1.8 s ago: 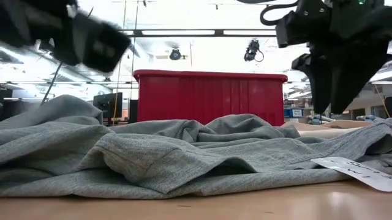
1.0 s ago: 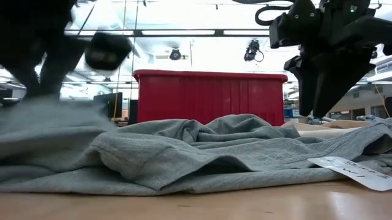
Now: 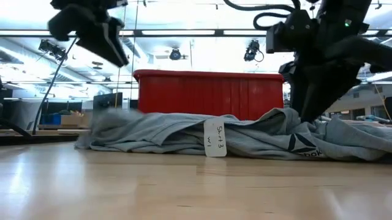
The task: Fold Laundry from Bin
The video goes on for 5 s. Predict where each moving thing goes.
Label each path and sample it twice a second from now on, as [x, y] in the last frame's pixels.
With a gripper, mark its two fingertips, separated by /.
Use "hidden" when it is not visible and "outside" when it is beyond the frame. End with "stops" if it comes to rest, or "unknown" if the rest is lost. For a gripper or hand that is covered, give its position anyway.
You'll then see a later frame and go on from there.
grey t-shirt with tag: [245, 136] [245, 136] [242, 136] [239, 136] [190, 130] [191, 133] stops
robot's left gripper: [129, 63]/[123, 66] [141, 103]/[124, 110] [156, 134]/[146, 142] [148, 117]/[147, 117] [147, 83]/[144, 82] [166, 110]/[154, 108] [176, 98]/[167, 96] [167, 102]/[166, 103] [167, 97]/[153, 94] [164, 107]/[156, 109] [158, 116]/[155, 117]
robot's right gripper: [303, 123]/[292, 120] [291, 118]/[284, 114] [288, 117]/[282, 113] [305, 122]/[295, 120] [299, 99]/[287, 99] [287, 91]/[276, 93] [284, 91]/[274, 93] [262, 80]/[255, 82] stops

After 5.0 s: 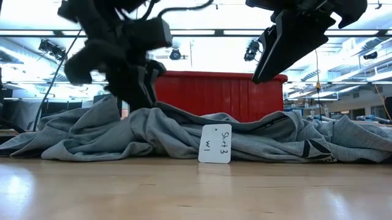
grey t-shirt with tag: [191, 134] [190, 120] [187, 117] [184, 114] [238, 111] [261, 110] [263, 110] [263, 110] [258, 109] [224, 99] [212, 70]
robot's left gripper: [158, 116]/[155, 117] [160, 57]/[159, 57] [154, 45]/[154, 45] [155, 38]/[155, 38] [157, 65]/[153, 64] [164, 77]/[156, 71] [181, 103]/[181, 103] [163, 120]/[159, 130] [141, 121]/[141, 121] [139, 31]/[139, 31] outside
robot's right gripper: [263, 80]/[256, 82] [236, 39]/[233, 40] [260, 90]/[254, 85] [273, 125]/[268, 119] [313, 61]/[313, 61] [313, 43]/[313, 43] [306, 42]/[306, 42] [303, 41]/[303, 41] [304, 38]/[304, 38] [300, 30]/[300, 30] outside

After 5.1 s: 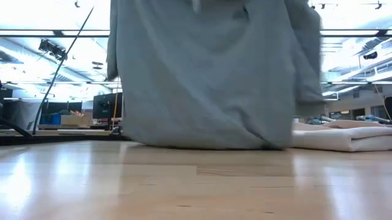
grey t-shirt with tag: [209, 64] [191, 52] [173, 55] [183, 58] [184, 49] [186, 49] [185, 57] [197, 84] [172, 122] [170, 145] [175, 150]
robot's left gripper: outside outside outside outside outside outside outside outside outside outside [18, 16]/outside
robot's right gripper: outside outside outside outside outside outside outside outside outside [372, 56]/[348, 66] [347, 116]/[334, 116]

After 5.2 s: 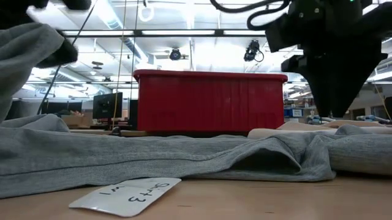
grey t-shirt with tag: [175, 150] [175, 149] [175, 149] [175, 149] [175, 149] [175, 149] [170, 149] [170, 149] [170, 149] [162, 151] [145, 144]
robot's left gripper: outside outside [105, 128]/[86, 131] [111, 80]/[91, 75] [87, 129]/[69, 132] [95, 141]/[81, 144] [66, 111]/[66, 111] [38, 59]/[35, 58] [44, 148]/[23, 148] [42, 153]/[40, 153] outside
robot's right gripper: [338, 116]/[324, 116] [324, 116]/[312, 116] [321, 114]/[308, 115] [317, 114]/[305, 115] [313, 113]/[300, 114] [313, 113]/[301, 114] [314, 113]/[301, 114] [313, 113]/[300, 114] [312, 112]/[299, 114] [312, 112]/[299, 114] [317, 113]/[304, 114]

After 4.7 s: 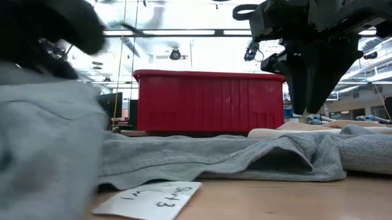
grey t-shirt with tag: [156, 152] [138, 139] [141, 139] [146, 141] [155, 149] [159, 153] [159, 153] [162, 151] [170, 153] [170, 153] [181, 159]
robot's left gripper: outside outside outside outside outside outside outside outside outside outside [58, 59]/[23, 55]
robot's right gripper: [313, 112]/[300, 114] [319, 113]/[305, 114] [316, 119]/[302, 121] [260, 141]/[249, 140] outside outside outside outside outside outside outside

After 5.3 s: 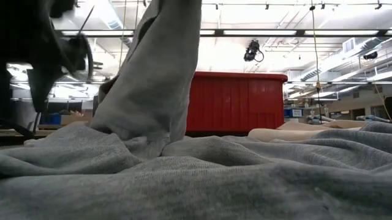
grey t-shirt with tag: [187, 162] [187, 163] [187, 163] [186, 163] [188, 160] [177, 148] [140, 134] [110, 120] [129, 115] [155, 137] [166, 146]
robot's left gripper: [35, 113]/[4, 119] [53, 134]/[31, 139] [47, 136]/[26, 140] [41, 145]/[40, 145] [71, 103]/[71, 103] [101, 69]/[101, 69] [100, 11]/[100, 11] [99, 9]/[99, 9] [121, 41]/[121, 41] [133, 88]/[133, 88] [153, 100]/[153, 100]
robot's right gripper: outside [166, 0]/[167, 0] [164, 2]/[165, 2] [165, 2]/[165, 2] outside outside outside outside outside [302, 57]/[302, 58] [313, 86]/[313, 86]

